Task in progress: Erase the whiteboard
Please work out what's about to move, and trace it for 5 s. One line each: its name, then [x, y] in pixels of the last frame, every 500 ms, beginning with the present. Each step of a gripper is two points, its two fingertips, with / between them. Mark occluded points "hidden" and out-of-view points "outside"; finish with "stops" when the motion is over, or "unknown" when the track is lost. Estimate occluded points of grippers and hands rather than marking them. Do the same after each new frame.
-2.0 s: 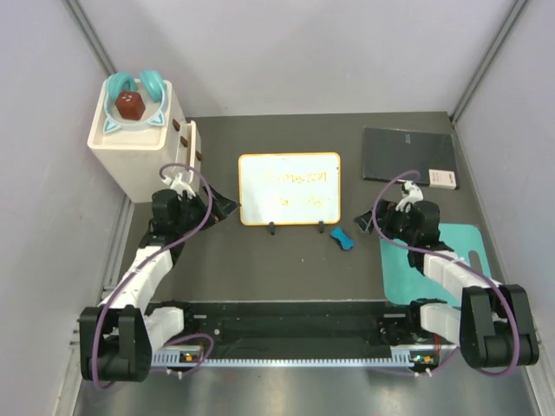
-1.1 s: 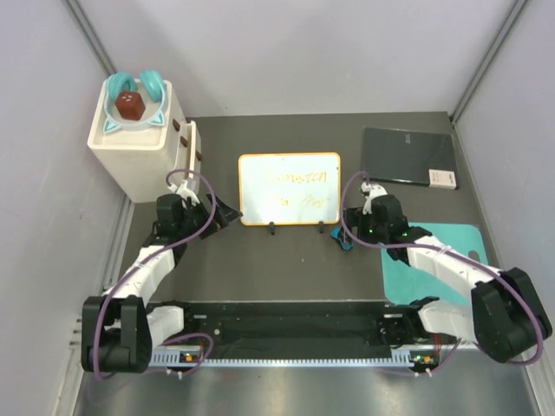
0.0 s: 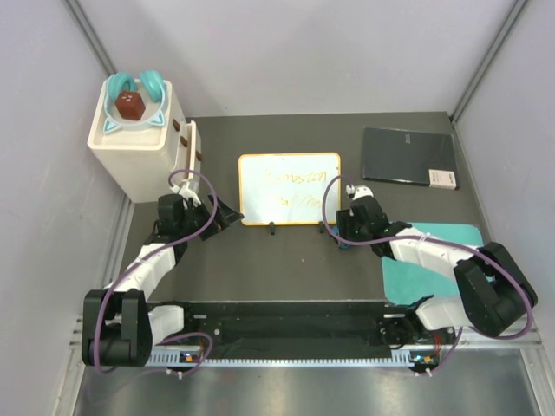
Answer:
blue bone-shaped eraser: [342, 237] [342, 237] [341, 236] [341, 235] [342, 235] [342, 234] [339, 230] [335, 223] [330, 213] [333, 198] [331, 195]
robot's left gripper: [225, 226]/[241, 216] [228, 229]/[244, 219] [226, 226]/[243, 216] [219, 209]/[236, 200] [231, 204]/[243, 198] [236, 206]/[245, 201] [240, 215]/[248, 209] [245, 216]/[251, 211] [255, 209]/[256, 209] stops
robot's right gripper: [338, 236]/[356, 233] [334, 231]/[351, 228] [337, 236]/[349, 234] [341, 232]/[341, 232] [345, 235]/[345, 234] [343, 232]/[344, 232] [342, 229]/[343, 229] [337, 221]/[337, 221] [330, 214]/[330, 214] [334, 197]/[335, 197] [333, 194]/[334, 194]

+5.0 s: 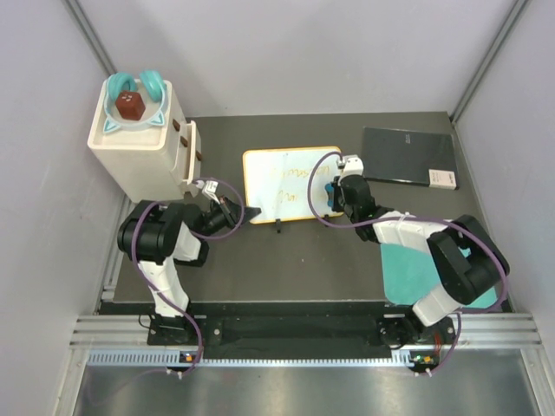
blue bone-shaped eraser: [331, 195] [310, 188] [267, 192] [267, 194] [276, 192] [311, 178] [334, 174] [331, 173] [330, 167] [328, 162] [324, 157]
robot's right gripper: [333, 193]/[334, 193] [314, 187]/[314, 187] [262, 192]/[263, 191] [278, 189]/[279, 189] [281, 190]/[282, 190] [314, 177]/[315, 177] [337, 175]/[338, 175] [335, 172]/[335, 172] [333, 166]/[334, 166] [331, 160]/[331, 160] [327, 156]/[327, 156]

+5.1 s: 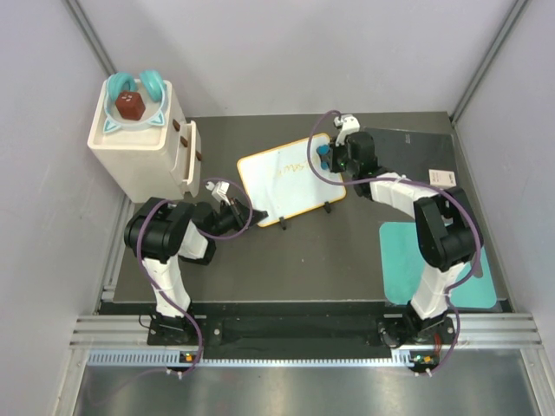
blue bone-shaped eraser: [323, 157] [316, 156] [287, 170] [281, 173] [299, 164] [320, 166] [326, 171] [329, 172] [327, 163] [324, 147] [301, 148]
robot's right gripper: [325, 156]/[326, 156] [319, 154]/[319, 154] [292, 168]/[292, 168] [259, 183]/[259, 182] [285, 169]/[285, 168] [322, 166]/[322, 166] [332, 175]/[333, 175] [332, 174]/[332, 174] [329, 162]/[330, 162] [326, 148]/[326, 148] [310, 144]/[311, 144]

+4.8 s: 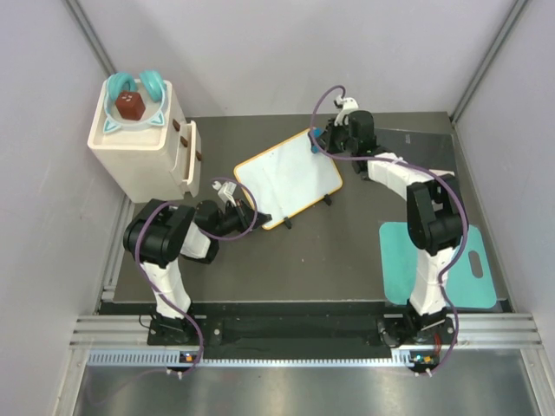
blue bone-shaped eraser: [315, 140] [280, 159] [259, 179] [271, 200] [283, 206] [299, 192] [296, 160] [287, 148] [269, 149] [296, 138] [314, 167]
robot's right gripper: [316, 141]/[316, 141] [282, 157]/[283, 157] [258, 178]/[258, 177] [271, 201]/[271, 201] [286, 205]/[287, 205] [301, 192]/[302, 192] [300, 162]/[300, 162] [289, 147]/[290, 147] [269, 149]/[269, 148] [292, 139]/[292, 139] [332, 160]/[333, 160]

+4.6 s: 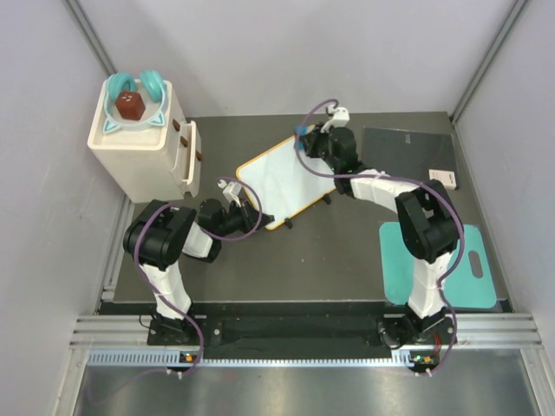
yellow-framed whiteboard: [290, 178] [290, 178] [290, 178] [289, 179] [285, 179] [285, 179] [285, 179] [299, 159] [308, 157] [301, 162] [301, 162]
blue bone-shaped eraser: [300, 137] [316, 171] [332, 205] [318, 236] stops
robot's left gripper: [272, 219]/[273, 219] [272, 220]/[273, 220] [272, 220]/[273, 220] [271, 221]/[272, 221] [269, 231]/[274, 232] [265, 240]/[271, 240] [277, 248]/[277, 248] [283, 241]/[283, 241] [281, 231]/[281, 231] [280, 228]/[280, 228] [260, 223]/[278, 222]
robot's right gripper: [302, 137]/[303, 137] [335, 162]/[336, 162] [339, 196]/[340, 196] [320, 229]/[341, 231] [325, 207]/[345, 210] [324, 197]/[336, 199] [324, 195]/[333, 197] [322, 197]/[323, 197] [325, 198]/[327, 198] [321, 199]/[334, 201] [328, 201]/[353, 203]

